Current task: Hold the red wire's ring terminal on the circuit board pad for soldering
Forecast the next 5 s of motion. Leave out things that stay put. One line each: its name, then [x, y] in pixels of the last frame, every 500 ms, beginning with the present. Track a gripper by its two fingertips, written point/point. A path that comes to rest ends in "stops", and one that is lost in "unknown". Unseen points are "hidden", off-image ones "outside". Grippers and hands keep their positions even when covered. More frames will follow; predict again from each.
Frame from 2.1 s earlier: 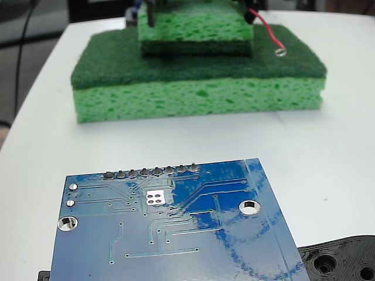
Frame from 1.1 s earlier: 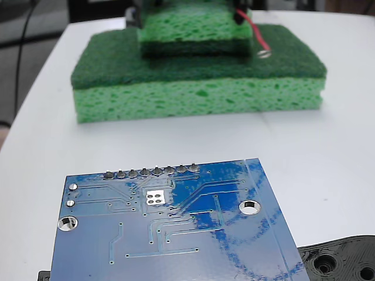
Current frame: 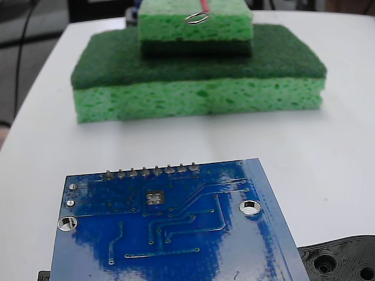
red wire with ring terminal: [202, 11] [157, 7] [142, 30] [167, 68] [151, 116] [151, 111] [153, 128] [153, 139] [154, 140] [152, 141] [153, 143]
metal soldering iron: hidden hidden hidden hidden hidden hidden hidden hidden [281, 108] [262, 163] [265, 173]
black robot gripper: outside outside outside [0, 56]/[149, 35] [0, 94]/[129, 71] [0, 91]/[129, 70] [0, 106]/[131, 86] [0, 116]/[132, 96] [0, 117]/[133, 97] [0, 118]/[132, 99] [0, 119]/[134, 100]

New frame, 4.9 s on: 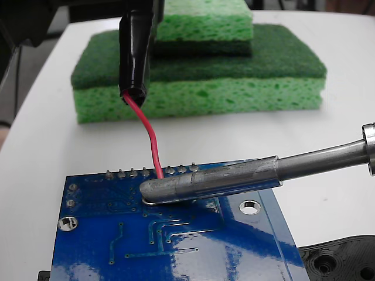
red wire with ring terminal: [153, 143] [154, 142] [158, 140] [164, 137] hidden [230, 6] [237, 22] [224, 14] [229, 33] [240, 32] [245, 32]
black robot gripper: [0, 119]/[134, 101] [0, 118]/[136, 100] [0, 115]/[139, 97] [0, 112]/[142, 94] outside outside [122, 12]/[226, 13] outside [120, 17]/[217, 22] [128, 18]/[227, 22] [131, 19]/[231, 22]

